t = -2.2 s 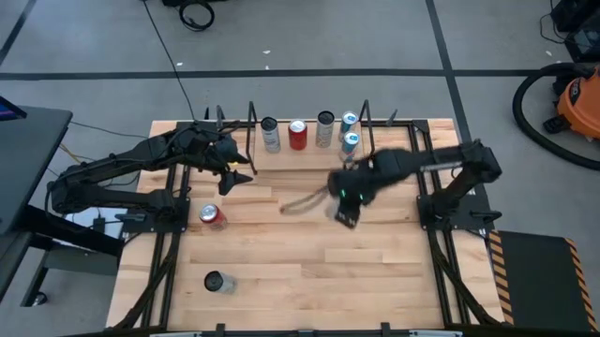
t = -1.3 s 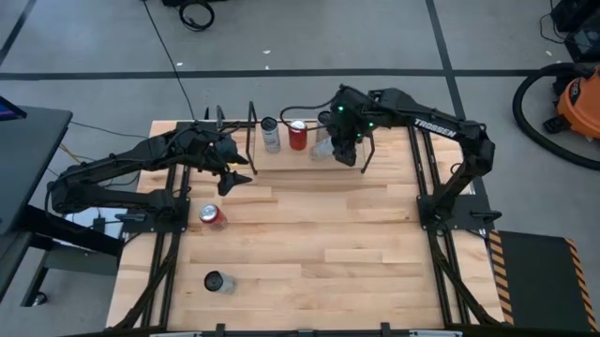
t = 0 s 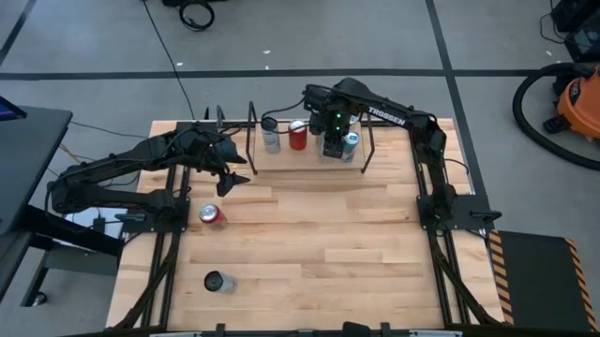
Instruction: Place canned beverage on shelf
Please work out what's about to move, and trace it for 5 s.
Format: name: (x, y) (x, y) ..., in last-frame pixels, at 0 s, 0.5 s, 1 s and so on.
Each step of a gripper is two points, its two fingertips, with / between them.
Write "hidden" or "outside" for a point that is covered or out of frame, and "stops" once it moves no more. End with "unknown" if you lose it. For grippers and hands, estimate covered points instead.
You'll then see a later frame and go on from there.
robot's left gripper: (247, 162)/(251, 179) (247, 162)/(251, 179) (247, 162)/(251, 179) (247, 162)/(251, 179) (247, 162)/(250, 180) (247, 162)/(250, 180) (246, 163)/(249, 181) (225, 181)/(229, 197) (211, 198)/(211, 216) stops
robot's right gripper: (332, 152)/(334, 138) (331, 153)/(333, 136) (330, 144)/(332, 127) (326, 136)/(330, 118) (317, 158)/(320, 141) (310, 176)/(309, 157) (304, 183)/(303, 164) (304, 213)/(300, 192) (303, 229)/(297, 207) (296, 232)/(291, 209) (294, 232)/(288, 209)

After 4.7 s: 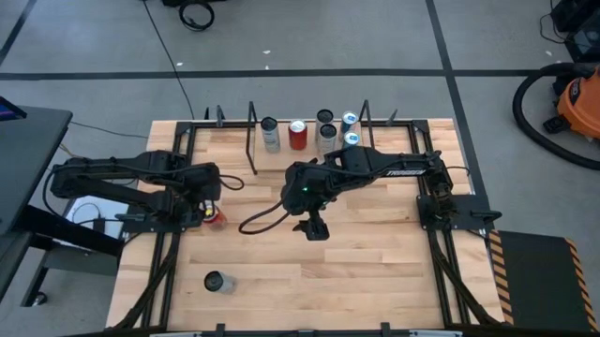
red soda can: (213, 217) (213, 217) (213, 217) (213, 216) (214, 215) (218, 209) (242, 198) (274, 171) (293, 150) (296, 144) (289, 148)
robot's left gripper: (212, 198)/(210, 217) (210, 198)/(204, 218) (212, 202)/(205, 221) (215, 202)/(209, 221) (216, 204)/(210, 223) (220, 204)/(215, 220) (239, 190)/(238, 207) (270, 157)/(277, 171) (286, 134)/(297, 144) (287, 132)/(298, 139) (287, 140)/(299, 147)
robot's right gripper: (294, 232)/(289, 209) (294, 232)/(288, 209) (293, 232)/(289, 209) (293, 232)/(288, 209) (293, 232)/(288, 209) (293, 232)/(288, 209) (290, 219)/(288, 195) (300, 205)/(300, 182) (314, 196)/(316, 172) (327, 166)/(333, 142) (337, 151)/(345, 127)

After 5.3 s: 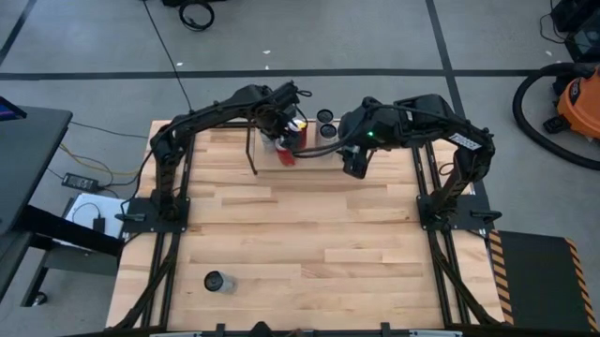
robot's left gripper: (281, 140)/(293, 147) (283, 141)/(294, 150) (286, 141)/(297, 150) (286, 140)/(297, 150) (287, 138)/(299, 148) (287, 128)/(299, 140) (277, 119)/(287, 133) (266, 112)/(275, 127) (259, 109)/(268, 125) stops
robot's right gripper: (337, 153)/(344, 129) (338, 150)/(345, 126) (338, 151)/(345, 127) (337, 158)/(342, 134) (337, 158)/(342, 134) (337, 160)/(341, 136) (321, 165)/(325, 142) (300, 166)/(300, 138) (285, 158)/(290, 132) (283, 156)/(294, 134) (287, 162)/(300, 142)

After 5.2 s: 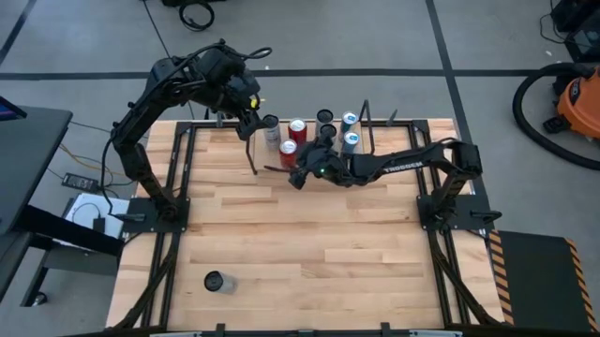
red soda can: (289, 154) (289, 154) (289, 154) (289, 154) (289, 154) (288, 156) (282, 157) (278, 158) (275, 162) (278, 156) (278, 155)
robot's right gripper: (286, 162)/(300, 143) (283, 162)/(300, 146) (281, 158)/(300, 145) (281, 155)/(300, 143) (280, 155)/(297, 144) (282, 156)/(297, 146) (278, 157)/(289, 144) (274, 161)/(284, 146) (271, 161)/(280, 147) (273, 158)/(283, 144) (273, 157)/(284, 140)

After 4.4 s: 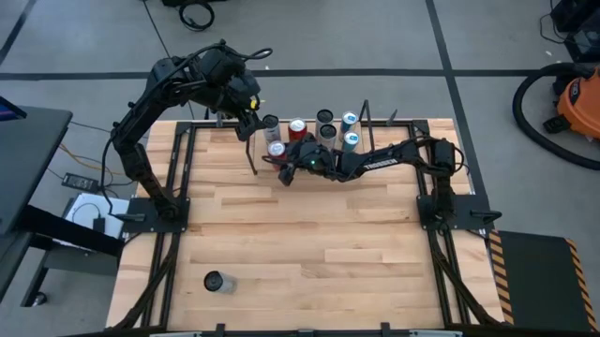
robot's left gripper: (259, 109)/(267, 126) (259, 109)/(267, 126) (259, 109)/(267, 126) (259, 109)/(267, 126) (259, 109)/(267, 125) (249, 98)/(260, 113) (248, 100)/(258, 115) (247, 99)/(258, 114) (242, 94)/(253, 108) stops
robot's right gripper: (273, 158)/(283, 144) (273, 156)/(284, 140) (272, 156)/(284, 140) (273, 147)/(286, 131) (275, 134)/(286, 117) (271, 139)/(283, 124) (270, 148)/(282, 134) (271, 154)/(284, 138) (269, 159)/(281, 143) (267, 157)/(279, 140) (272, 154)/(284, 138)

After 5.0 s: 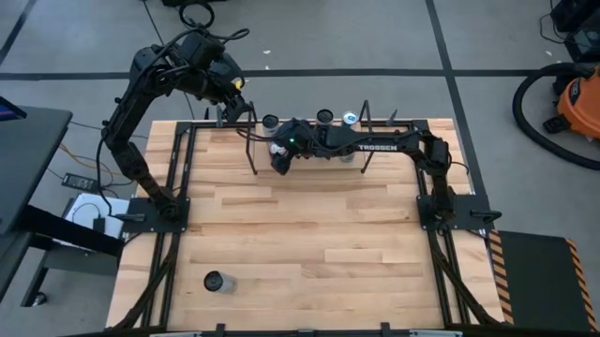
red soda can: (278, 154) (278, 155) (278, 156) (280, 154) (286, 154) (291, 154) stops
robot's right gripper: (272, 154)/(284, 138) (272, 157)/(284, 140) (275, 157)/(285, 143) (277, 156)/(285, 145) (293, 156)/(299, 143) (299, 153)/(304, 142) (290, 152)/(294, 140) (291, 152)/(294, 136) (290, 155)/(292, 135) (290, 154)/(291, 136) (288, 148)/(291, 129)

